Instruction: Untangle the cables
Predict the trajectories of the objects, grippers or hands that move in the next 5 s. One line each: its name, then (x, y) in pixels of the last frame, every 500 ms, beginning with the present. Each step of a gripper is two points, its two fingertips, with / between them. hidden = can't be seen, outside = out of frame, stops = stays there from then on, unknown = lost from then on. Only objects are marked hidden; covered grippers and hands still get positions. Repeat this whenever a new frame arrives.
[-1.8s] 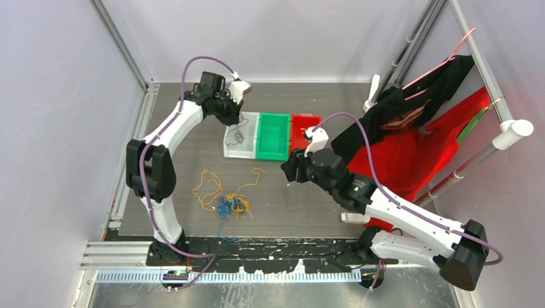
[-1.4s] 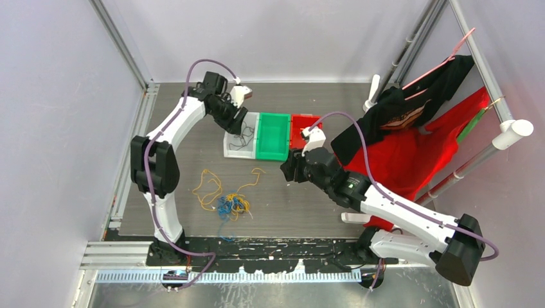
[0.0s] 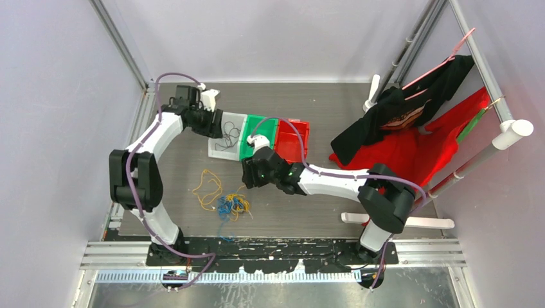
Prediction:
yellow cable: (221, 189) (221, 189) (217, 186) (217, 175) (214, 168) (217, 169) (224, 171) (219, 160) (217, 157) (217, 159) (219, 163)
yellow cable: (238, 205) (238, 205) (238, 205) (240, 191) (232, 183) (232, 184) (244, 187) (239, 187) (237, 186) (239, 180) (242, 174)
blue cable: (227, 210) (227, 210) (227, 210) (232, 186) (223, 176) (224, 177) (241, 177) (235, 175) (235, 174) (233, 171) (228, 167)
robot's left gripper: (211, 132)/(222, 136) (210, 132)/(221, 135) (211, 135)/(220, 140) (219, 152)/(224, 163) (226, 155)/(230, 162) (227, 154)/(227, 154) (225, 154)/(233, 170) (231, 159)/(236, 167) (231, 156)/(234, 161) (235, 159)/(235, 160) (233, 150)/(233, 150)
robot's right gripper: (243, 180)/(255, 175) (254, 177)/(260, 176) (239, 154)/(239, 154) (218, 126)/(218, 126) (205, 113)/(205, 113) (213, 125)/(214, 124) (227, 125)/(227, 125) (215, 101)/(215, 101) (213, 102)/(213, 102) (211, 103)/(211, 103) (219, 135)/(224, 127)

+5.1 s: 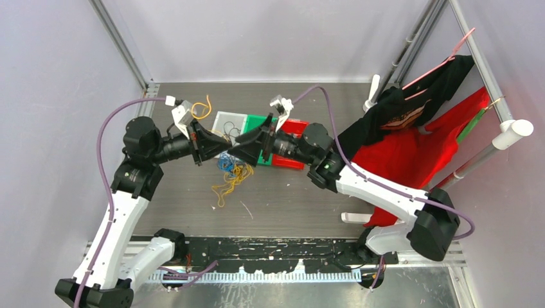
yellow cable: (219, 162) (221, 163) (221, 159) (213, 142) (199, 120) (175, 96) (131, 81) (111, 83) (148, 110) (169, 103) (189, 102)
yellow cable: (240, 173) (236, 172) (234, 173) (237, 183) (240, 200) (243, 204) (243, 207) (245, 207) (247, 203) stops
blue cable: (226, 163) (223, 161) (222, 162) (223, 171) (223, 188) (224, 197) (225, 200) (229, 203) stops
robot's left gripper: (232, 143)/(232, 144) (230, 137)/(230, 137) (229, 129)/(229, 129) (223, 107)/(224, 107) (209, 80)/(209, 81) (164, 20)/(165, 21) outside outside (165, 41)/(166, 42) (196, 62)/(196, 63) (202, 63)/(203, 63)
robot's right gripper: (228, 150)/(235, 139) (230, 156)/(237, 143) (218, 151)/(221, 146) (223, 162)/(226, 158) (221, 183)/(225, 178) (221, 192)/(226, 186) (224, 194)/(229, 189) (228, 196)/(236, 191) (211, 169)/(224, 152) (215, 140)/(219, 135) (207, 142)/(217, 130)

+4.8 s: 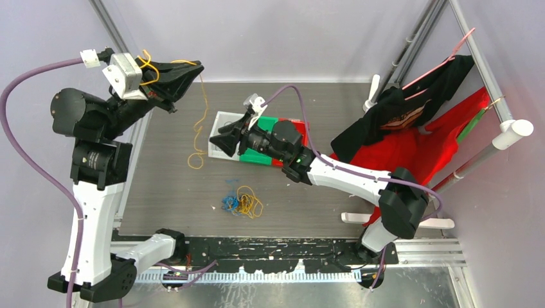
yellow cable: (184, 98) (200, 111) (225, 116) (262, 123) (294, 125) (304, 123) (300, 123) (290, 131) (290, 138) (290, 145) (290, 148)
robot's left gripper: (202, 63)/(202, 63) (201, 61)/(202, 62) (210, 87)/(211, 88) (244, 140)/(253, 161) (226, 162)/(227, 190) (219, 152)/(225, 181) (217, 143)/(226, 172) (217, 140)/(227, 170) stops
robot's right gripper: (210, 139)/(218, 130) (205, 149)/(211, 138) (223, 120)/(224, 120) (260, 88)/(260, 88) (301, 82)/(301, 82) (299, 80)/(299, 80) (293, 72)/(293, 72) (284, 86)/(284, 86) (287, 100)/(287, 100) (285, 121)/(286, 121) (283, 135)/(290, 133)

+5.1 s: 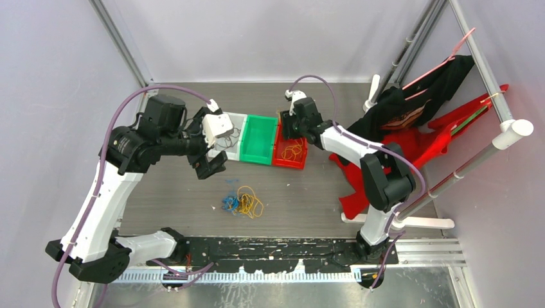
robot's right gripper: (282, 133)/(292, 130) (282, 111)/(296, 108) (279, 115)/(290, 113) (277, 112)/(284, 111) (273, 111)/(281, 110) (277, 109)/(277, 109) (284, 103)/(284, 103) (287, 126)/(287, 126) (285, 120)/(285, 120) (282, 127)/(287, 126) (277, 112)/(290, 109)

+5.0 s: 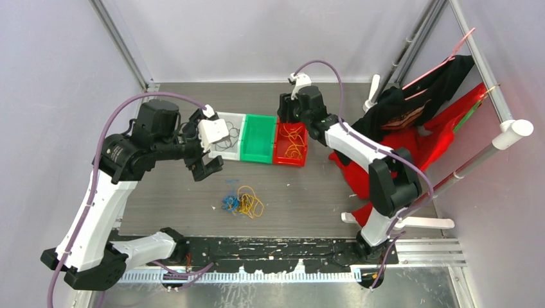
robot's left gripper: (212, 137)/(223, 167) (214, 139)/(224, 169) (213, 140)/(223, 170) (213, 140)/(223, 170) (213, 140)/(223, 171) (213, 140)/(223, 171) (214, 145)/(223, 175) (209, 145)/(224, 170) (199, 141)/(219, 162) (202, 149)/(218, 169) (202, 155)/(218, 175)
robot's right gripper: (279, 112)/(292, 109) (296, 147)/(307, 144) (298, 144)/(300, 144) (289, 137)/(300, 134) (297, 143)/(302, 141) (292, 138)/(293, 138) (284, 141)/(292, 137) (276, 132)/(300, 126) (243, 181)/(257, 173) (242, 194)/(254, 185) (247, 185)/(247, 185)

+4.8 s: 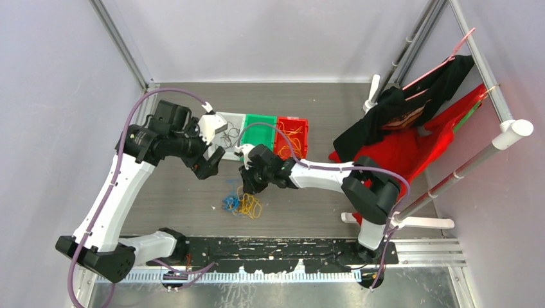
yellow cable: (247, 204) (257, 186) (234, 202) (232, 203) (227, 195) (223, 184) (210, 163) (209, 157) (203, 146) (196, 139) (190, 140)
blue cable: (230, 203) hidden (215, 196) (212, 197) (212, 191) (209, 180) (200, 167) (190, 154) (179, 145) (174, 138) (174, 137)
robot's left gripper: (202, 151)/(218, 171) (208, 162)/(221, 183) (217, 165)/(227, 182) (223, 173)/(224, 174) (215, 167)/(215, 167) (203, 154)/(204, 154) (196, 139)/(196, 139) (190, 128)/(190, 129) (179, 112)/(180, 113) (172, 103)/(173, 104) (174, 105)/(174, 105)
robot's right gripper: (245, 190)/(247, 188) (240, 170)/(240, 170) (229, 172)/(229, 172) (223, 176)/(223, 176) (231, 173)/(232, 172) (231, 185)/(238, 178) (220, 188)/(230, 177) (212, 185)/(223, 175) (218, 184)/(223, 180) (238, 181)/(248, 174) (236, 173)/(245, 161)

